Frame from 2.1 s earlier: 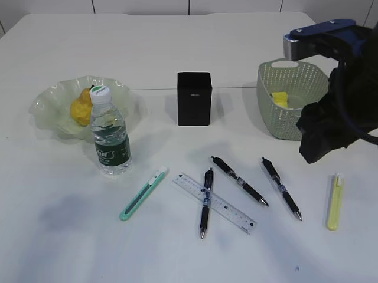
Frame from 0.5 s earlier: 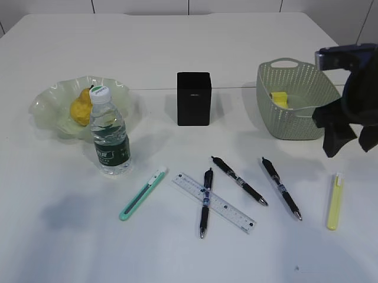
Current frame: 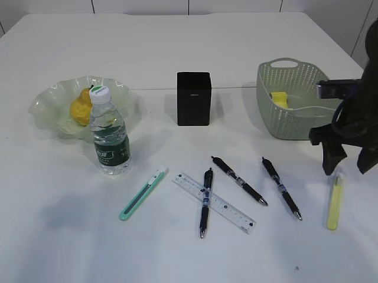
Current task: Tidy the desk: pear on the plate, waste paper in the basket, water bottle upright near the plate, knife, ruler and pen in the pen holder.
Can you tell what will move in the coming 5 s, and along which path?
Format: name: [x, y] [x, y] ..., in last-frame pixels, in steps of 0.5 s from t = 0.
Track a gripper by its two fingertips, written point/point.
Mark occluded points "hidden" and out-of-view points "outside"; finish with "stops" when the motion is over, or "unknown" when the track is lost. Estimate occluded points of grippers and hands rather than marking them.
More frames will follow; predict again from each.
yellow utility knife: [335, 202] [335, 202] [335, 202] [335, 202] [335, 202] [334, 202] [337, 203] [341, 202] [333, 180] [282, 152] [254, 99]
robot's right gripper: [332, 169]/[362, 168] [333, 171]/[364, 177] [334, 182]/[363, 188] [325, 181]/[354, 189] [324, 183]/[351, 190] [330, 185]/[345, 189] [338, 186]/[345, 188] [338, 188]/[346, 189] [326, 160]/[333, 160] [270, 132]/[277, 131] [246, 52]/[253, 51]

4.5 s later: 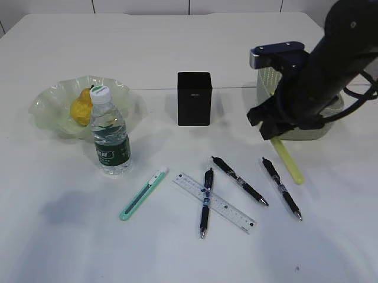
yellow utility knife: [283, 154] [255, 101] [227, 53] [209, 43] [201, 53] [197, 69] [197, 91] [198, 100] stops
robot's right gripper: [272, 135]/[278, 133] [247, 54]/[254, 53] [227, 35]/[233, 35] [209, 23]/[214, 23] [207, 36]/[212, 36] [202, 54]/[209, 54] [196, 68]/[208, 67] [198, 45]/[211, 44] [235, 43]/[251, 40] [291, 63]/[309, 58] [319, 147]/[337, 140]

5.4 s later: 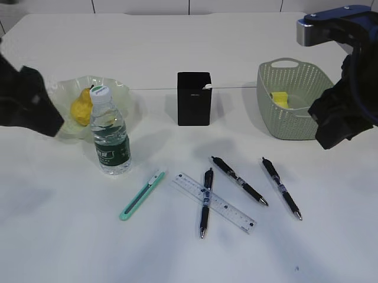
green utility knife: [144, 194] [144, 194] [144, 194] [144, 194] [144, 194] [144, 194] [144, 194] [144, 194] [144, 194] [146, 184] [148, 174]
robot's left gripper: [25, 118]/[56, 129] [95, 172]/[121, 189] [125, 185]/[149, 201] [119, 191]/[142, 204] [125, 203]/[147, 216] [127, 202]/[149, 215] [125, 200]/[146, 211] [124, 206]/[145, 217] [126, 209]/[140, 217] [132, 213]/[137, 216] [135, 205]/[139, 207]
robot's right gripper: [325, 141]/[343, 133] [326, 139]/[344, 131] [326, 137]/[344, 129] [326, 135]/[345, 126] [326, 134]/[344, 125] [326, 134]/[344, 125] [324, 131]/[342, 123] stops

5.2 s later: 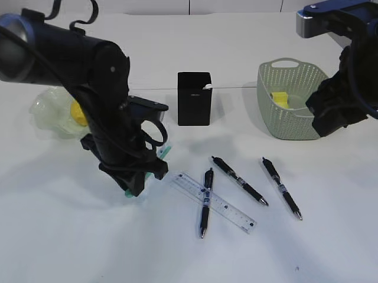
green utility knife: [149, 170] [149, 154] [152, 139] [157, 124] [171, 125] [176, 117] [179, 108] [179, 106] [179, 106] [179, 106] [177, 104]
robot's left gripper: [136, 190]/[140, 192] [143, 158]/[148, 160] [131, 175]/[136, 177] [148, 158]/[153, 159] [162, 164]/[168, 165] [170, 153]/[176, 154] [173, 145]/[179, 145] [175, 140]/[181, 140] [175, 141]/[181, 141] [174, 142]/[181, 142] [161, 145]/[189, 148]
robot's right gripper: [322, 129]/[340, 120] [314, 123]/[333, 115] [276, 102]/[294, 99] [234, 75]/[252, 79] [198, 71]/[215, 80] [197, 64]/[216, 74] [186, 66]/[205, 76] [173, 75]/[192, 85] [177, 76]/[186, 81] stops

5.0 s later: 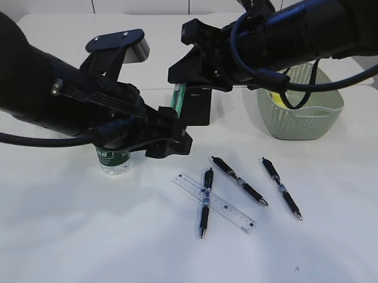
green utility knife: [177, 104] [179, 101] [185, 90] [191, 83] [198, 54] [197, 46] [197, 52] [196, 72] [197, 90] stops
robot's left gripper: [161, 145]/[189, 148] [155, 137]/[186, 142] [128, 119]/[158, 122] [61, 119]/[91, 119] outside/[2, 152] outside outside outside outside outside outside
robot's right gripper: [178, 77]/[183, 80] [180, 73]/[186, 76] [189, 62]/[195, 65] [194, 62]/[200, 64] [205, 34]/[210, 36] [200, 30]/[204, 30] [201, 38]/[205, 38] [198, 54]/[206, 53] [192, 57]/[204, 56] [217, 45]/[231, 44] [238, 33]/[254, 29]

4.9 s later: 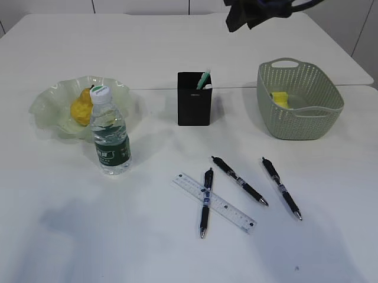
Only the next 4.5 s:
robot's right gripper: [236, 28]/[252, 25] [210, 83]/[225, 74] [190, 147]/[206, 134] [189, 170]/[205, 156] [185, 179]/[202, 164] [184, 185]/[200, 170] [184, 188]/[200, 173] [184, 188]/[199, 173] [184, 187]/[198, 173] [187, 185]/[196, 175]

